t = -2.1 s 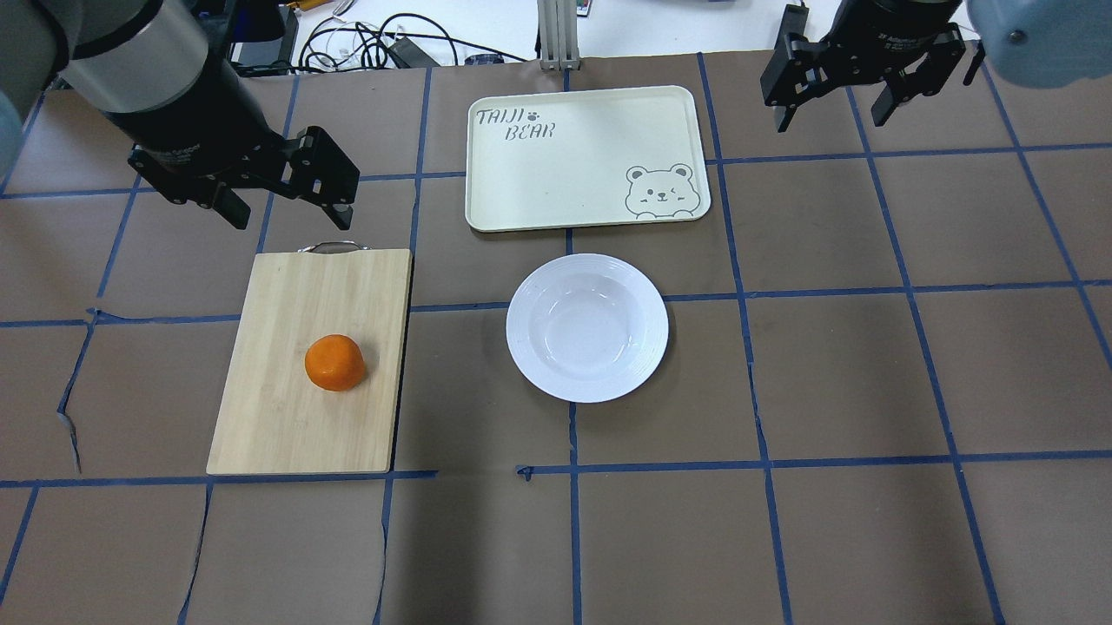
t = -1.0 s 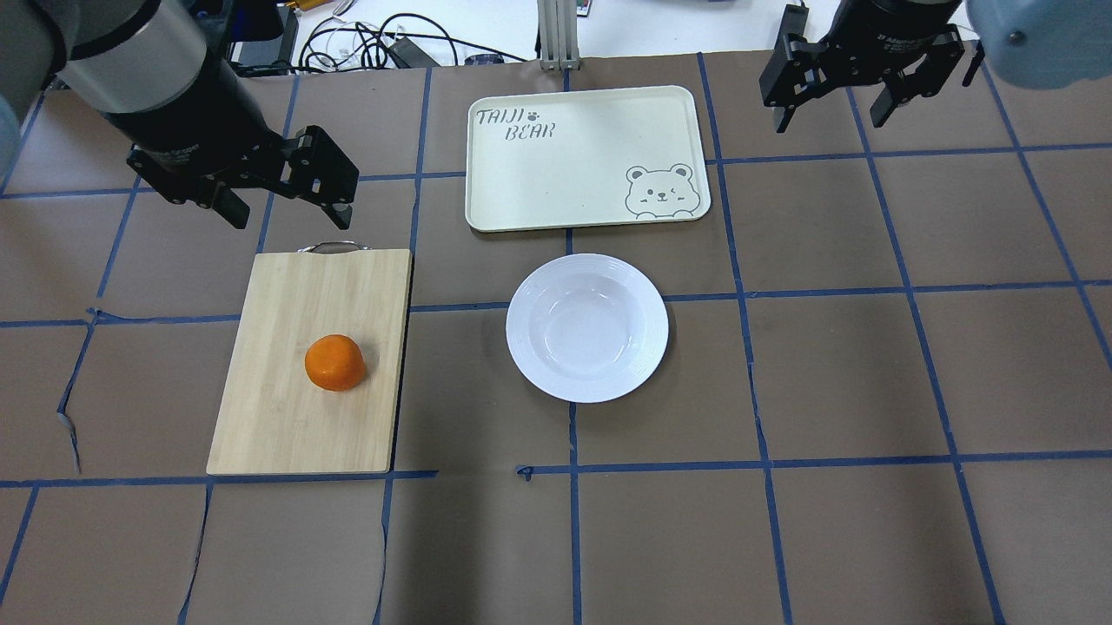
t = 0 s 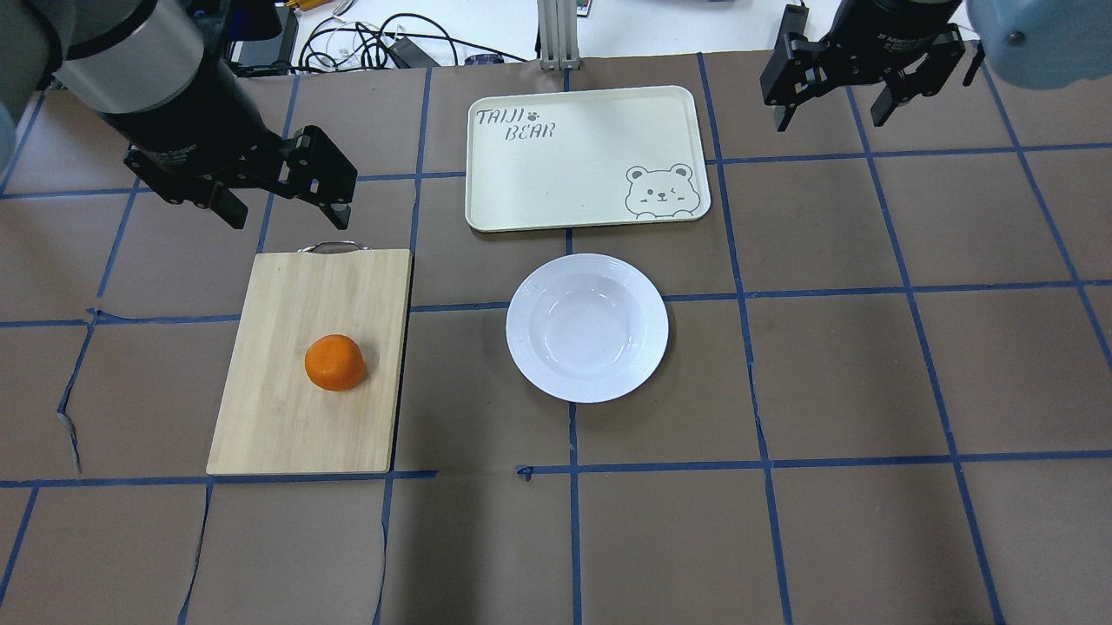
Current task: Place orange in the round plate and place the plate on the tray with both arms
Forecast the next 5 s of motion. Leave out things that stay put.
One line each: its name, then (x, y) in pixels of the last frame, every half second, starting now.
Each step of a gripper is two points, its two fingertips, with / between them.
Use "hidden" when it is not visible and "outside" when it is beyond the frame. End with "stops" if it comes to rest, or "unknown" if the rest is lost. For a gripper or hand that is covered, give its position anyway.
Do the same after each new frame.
orange: (335, 363) (335, 363) (335, 363) (335, 363) (335, 363) (335, 363) (348, 344) (440, 311) (549, 303) (574, 311) (577, 312)
robot's left gripper: (244, 223)/(339, 222) (246, 223)/(341, 222) (263, 255)/(350, 252) (281, 308)/(353, 298) (291, 339)/(358, 333) (305, 362)/(368, 358) (323, 352)/(371, 347) (419, 311)/(467, 295) (540, 315)/(584, 292) (550, 321)/(605, 294) (466, 254)/(532, 229)

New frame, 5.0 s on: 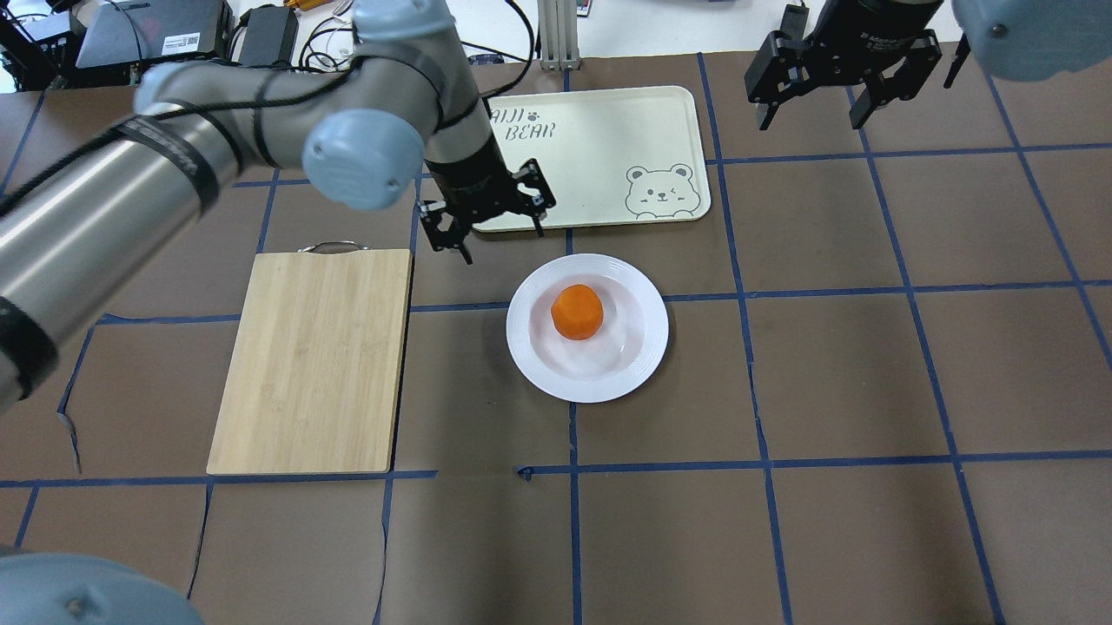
orange: (577, 312) (577, 312) (577, 312) (577, 312) (577, 312) (577, 312) (577, 312) (577, 312) (569, 312) (556, 311) (559, 266)
white round plate: (587, 328) (587, 328) (587, 328) (587, 328) (587, 328) (587, 328) (587, 328) (587, 328) (580, 327) (567, 326) (570, 279)
robot's left gripper: (474, 257)/(538, 232) (311, 206)/(397, 192) (269, 194)/(368, 178) (279, 174)/(374, 160) stops
robot's right gripper: (765, 123)/(850, 122) (759, 152)/(842, 152) (705, 207)/(778, 217) (652, 263)/(712, 280) (637, 304)/(691, 320) (627, 309)/(677, 331) (619, 319)/(667, 341) (618, 316)/(663, 335) (615, 328)/(650, 342) (617, 337)/(622, 339) (620, 310)/(624, 312)

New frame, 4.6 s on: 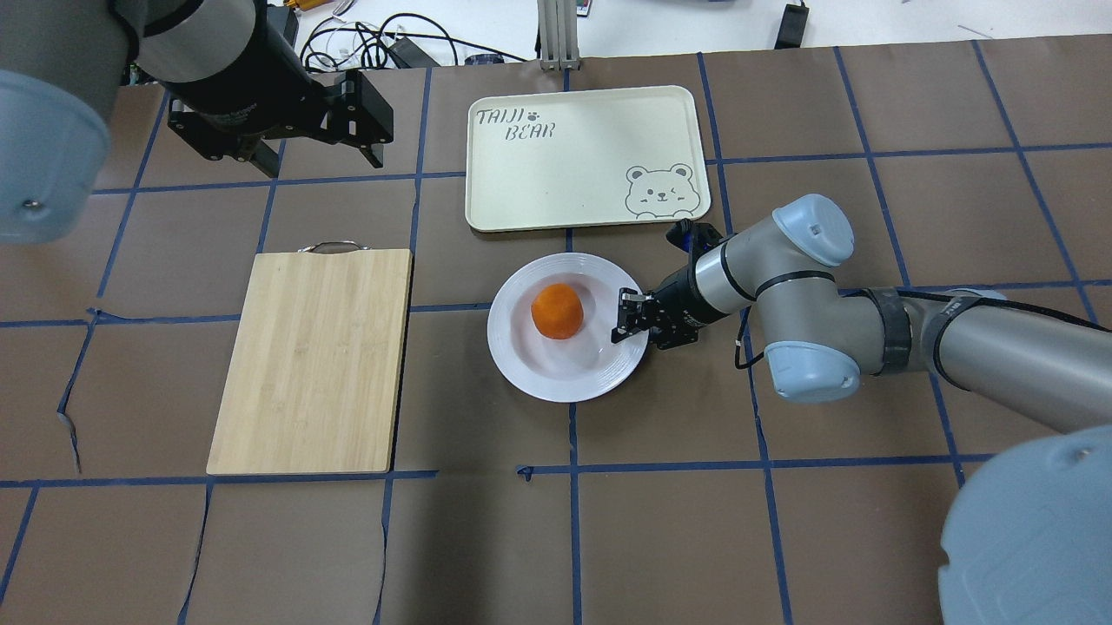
orange: (556, 311) (559, 259) (563, 199) (571, 140) (578, 138) stops
white round plate: (566, 326) (571, 272) (574, 210) (579, 152) (587, 149) stops
robot's right gripper: (617, 337)/(621, 339) (621, 304)/(625, 306) (619, 220)/(623, 223) (620, 169)/(624, 172) (631, 164)/(635, 167) (648, 131)/(682, 157) (691, 111)/(744, 137) (742, 128)/(812, 137) (772, 142)/(856, 141) (767, 160)/(855, 153) (775, 154)/(863, 143)

